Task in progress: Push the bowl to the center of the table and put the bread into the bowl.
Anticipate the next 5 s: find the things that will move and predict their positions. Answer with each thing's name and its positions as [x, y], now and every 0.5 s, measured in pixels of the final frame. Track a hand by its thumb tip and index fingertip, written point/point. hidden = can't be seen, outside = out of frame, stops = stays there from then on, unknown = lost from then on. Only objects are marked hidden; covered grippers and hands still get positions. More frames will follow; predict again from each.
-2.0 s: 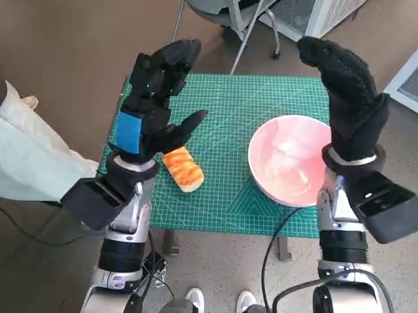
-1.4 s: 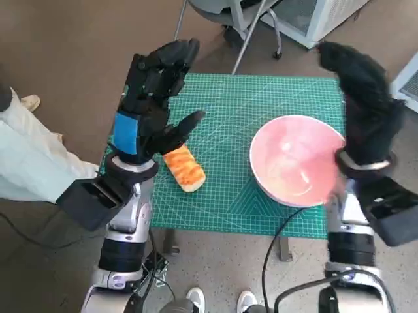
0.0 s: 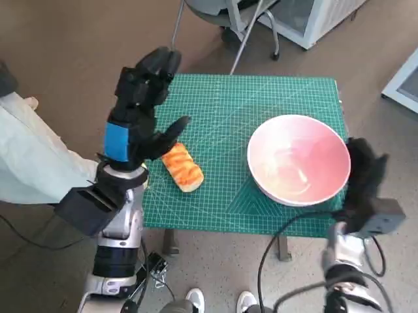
pink bowl: [298, 160] [277, 159] [259, 154] [251, 150] stops
long striped bread: [182, 168] [182, 168] [182, 168] [182, 168] [182, 168] [182, 168] [182, 167] [181, 167] [182, 168] [179, 167] [184, 144]
left robot hand: [187, 119]/[177, 54] [181, 122]/[172, 57] [175, 127]/[164, 64] [167, 141]/[162, 84] [159, 158]/[171, 111] [157, 169]/[182, 132] [160, 173]/[190, 144] [165, 174]/[195, 151] [169, 175]/[201, 157] [165, 174]/[197, 155] [169, 151]/[202, 127]
right robot hand: [386, 156]/[361, 140] [363, 141]/[338, 129] [352, 124]/[325, 113] [360, 112]/[332, 100] [372, 91]/[336, 70] [391, 89]/[328, 46] [399, 102]/[321, 48] [397, 113]/[318, 58] [393, 121]/[315, 65] [387, 124]/[313, 70] [384, 124]/[311, 72]

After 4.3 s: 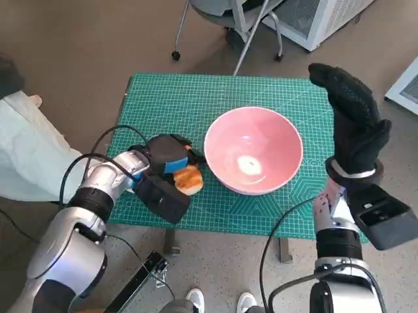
long striped bread: [184, 170] [170, 163] [204, 116] [236, 121] [247, 145] [246, 152] [249, 152] stops
round bread bun: [132, 176] [132, 176] [132, 176] [132, 176] [132, 176] [132, 176] [132, 176] [132, 176] [132, 176] [132, 174] [136, 153]
left robot hand: [171, 177]/[204, 160] [157, 168]/[187, 149] [187, 126]/[224, 96] [218, 131]/[257, 103] [225, 147]/[268, 121] [205, 150]/[248, 105] [141, 160]/[175, 106] [114, 185]/[142, 135] [116, 190]/[145, 149] [121, 187]/[152, 155] [124, 166]/[155, 137]
right robot hand: [388, 123]/[313, 68] [385, 126]/[312, 73] [383, 122]/[309, 71] [382, 121]/[307, 70] [383, 121]/[307, 70] [385, 123]/[308, 70] [391, 122]/[312, 68] [383, 121]/[305, 72] stops

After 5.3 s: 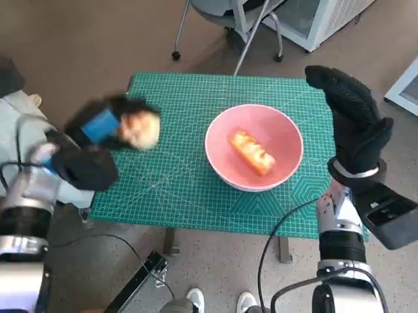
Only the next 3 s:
round bread bun: [139, 129] [184, 88] [232, 131] [227, 159] stops
left robot hand: [126, 145]/[157, 112] [175, 108]/[213, 67] [219, 145]/[263, 113] [217, 145]/[254, 99] [219, 87]/[217, 23] [211, 91]/[210, 23] [203, 95]/[203, 23]
right robot hand: [390, 121]/[309, 70] [381, 119]/[303, 71] [379, 119]/[302, 71] [384, 119]/[305, 69] [391, 115]/[311, 62] [391, 104]/[311, 48] [390, 93]/[310, 33]

